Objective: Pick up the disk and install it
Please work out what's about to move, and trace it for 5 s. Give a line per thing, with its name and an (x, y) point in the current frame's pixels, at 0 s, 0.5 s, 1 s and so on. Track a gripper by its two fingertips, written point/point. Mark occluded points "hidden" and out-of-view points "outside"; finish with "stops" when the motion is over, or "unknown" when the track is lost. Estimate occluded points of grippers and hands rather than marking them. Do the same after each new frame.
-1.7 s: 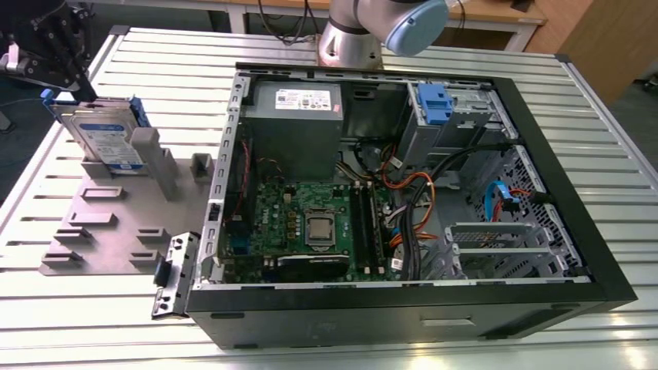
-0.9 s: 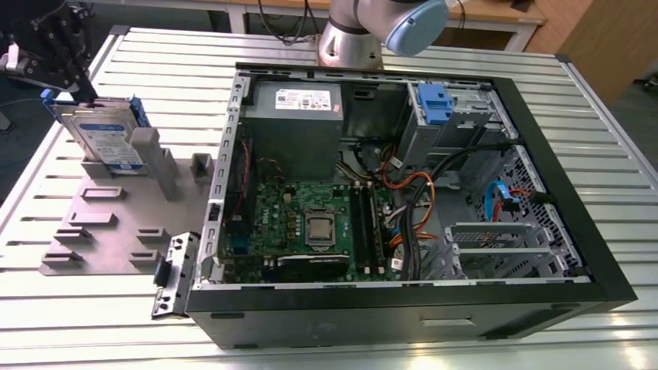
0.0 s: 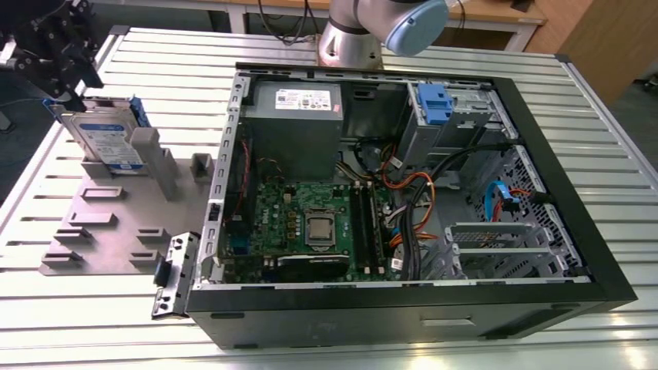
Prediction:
gripper: (98, 97)/(85, 114) (100, 94)/(83, 116) (99, 94)/(84, 116) (99, 96)/(86, 118) (100, 99)/(89, 122) (100, 101)/(89, 124) stops

